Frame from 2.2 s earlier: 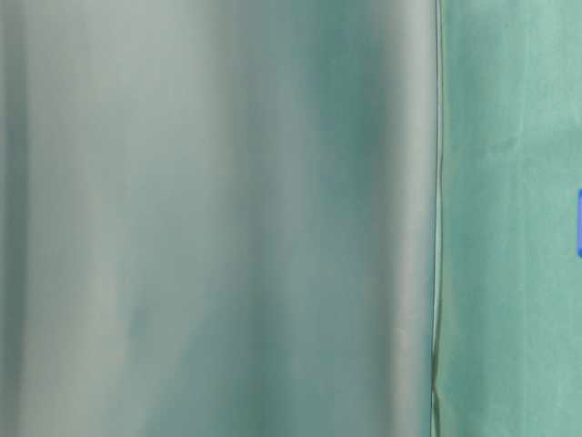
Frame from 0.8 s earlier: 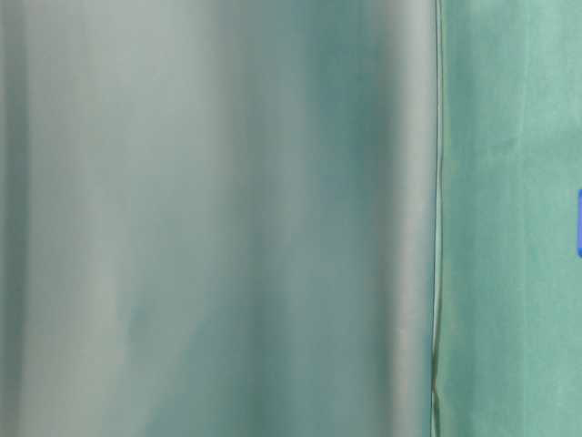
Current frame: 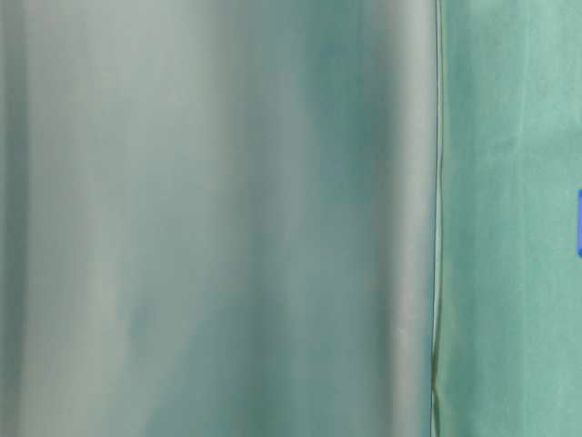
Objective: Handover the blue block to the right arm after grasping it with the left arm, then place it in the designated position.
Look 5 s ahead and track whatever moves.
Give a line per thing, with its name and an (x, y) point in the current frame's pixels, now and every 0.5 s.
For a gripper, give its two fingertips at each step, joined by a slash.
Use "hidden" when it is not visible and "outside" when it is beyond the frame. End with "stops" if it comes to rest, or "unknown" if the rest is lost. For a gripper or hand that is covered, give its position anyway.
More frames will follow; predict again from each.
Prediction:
left gripper: outside (136, 337)/(163, 317) (148, 252)/(171, 246) (240, 247)/(246, 249) (271, 248)/(273, 247) (274, 248)/(275, 245) (274, 247)/(275, 244) (284, 244)/(281, 240) (452, 232)/(425, 230) (579, 214)/(538, 218) (580, 215)/(580, 222)

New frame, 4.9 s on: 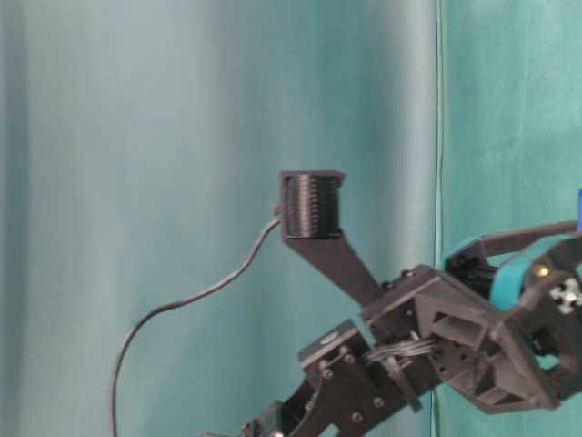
blue block: (580, 223) (578, 223) (578, 223) (497, 232) (316, 249) (163, 270) (160, 271) (159, 271) (159, 271) (127, 283) (82, 305)
left gripper: (580, 214)/(580, 222) (580, 218)/(580, 223) (580, 219)/(580, 224) (538, 226)/(508, 228) (345, 239)/(334, 244) (183, 261)/(190, 267) (180, 262)/(186, 268) (179, 262)/(185, 268) (179, 262)/(185, 268) (142, 274)/(153, 282) (86, 295)/(110, 300)

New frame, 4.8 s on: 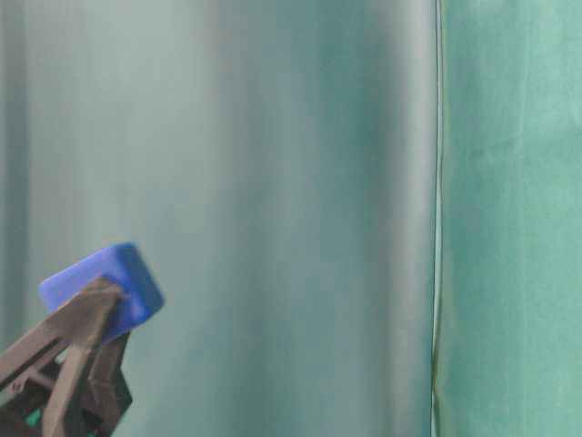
blue block: (101, 293) (49, 327) stops
left gripper: (112, 284)/(127, 293) (42, 315)/(80, 313) (42, 315)/(80, 313) (42, 315)/(80, 313) (42, 315)/(80, 313) (42, 315)/(80, 313) (42, 315)/(80, 313) (42, 315)/(80, 313) (42, 315)/(80, 313) (42, 315)/(80, 313) (48, 316)/(84, 314)

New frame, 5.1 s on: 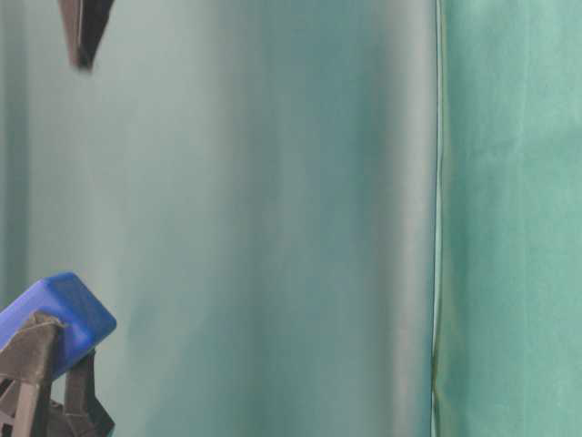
blue block: (55, 328) (55, 328) (49, 329) (47, 329) (49, 327) (50, 326) (51, 324) (55, 306) (56, 231) (59, 187) (80, 183)
left gripper: (49, 316)/(85, 314) (49, 316)/(85, 314) (45, 319)/(83, 317) (45, 319)/(83, 317) (49, 320)/(86, 315) (53, 321)/(89, 313) (57, 322)/(93, 311) (39, 330)/(89, 312) (44, 337)/(93, 315) (47, 341)/(96, 317) (47, 341)/(96, 317)
right gripper: (82, 69)/(0, 96) (94, 219)/(0, 246) (97, 342)/(0, 368) (96, 358)/(0, 382) (99, 356)/(7, 380) (103, 355)/(13, 377) (106, 353)/(20, 374) (104, 333)/(17, 354) (104, 256)/(18, 278) (105, 209)/(21, 234) (88, 212)/(52, 229)

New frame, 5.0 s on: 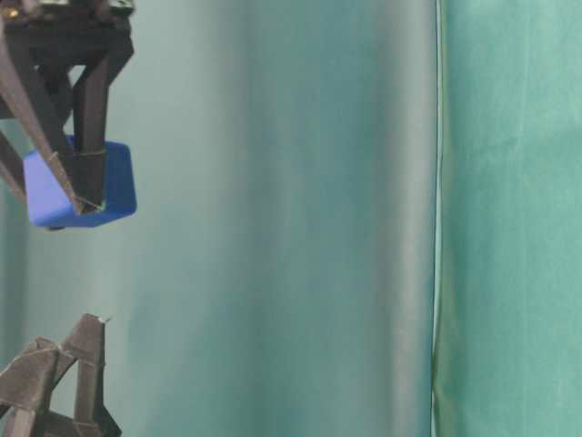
blue block: (80, 183) (88, 179) (90, 178) (92, 178) (92, 178) (92, 178) (97, 176) (132, 162) (195, 135) (281, 153) (366, 170)
right gripper: (88, 212)/(53, 229) (64, 219)/(82, 222) (64, 219)/(86, 221) (65, 219)/(90, 220) (65, 219)/(90, 220) (65, 219)/(90, 220) (70, 218)/(95, 218) (111, 205)/(129, 203) (189, 180)/(197, 174) (283, 197)/(282, 189) (378, 213)/(367, 204)

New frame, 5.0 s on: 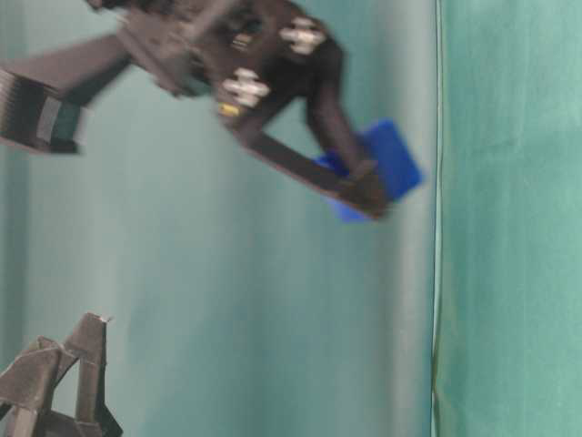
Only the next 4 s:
blue block: (370, 171) (495, 198) (554, 237) (569, 255) (572, 255) (574, 238) (575, 212) (574, 202) (573, 201)
right gripper: (383, 214)/(371, 205) (520, 244)/(494, 232) (575, 281)/(569, 264) (580, 299)/(580, 281) (580, 299)/(580, 281) (580, 297)/(577, 279) (580, 296)/(568, 278) (441, 278)/(420, 262) (235, 227)/(238, 208)

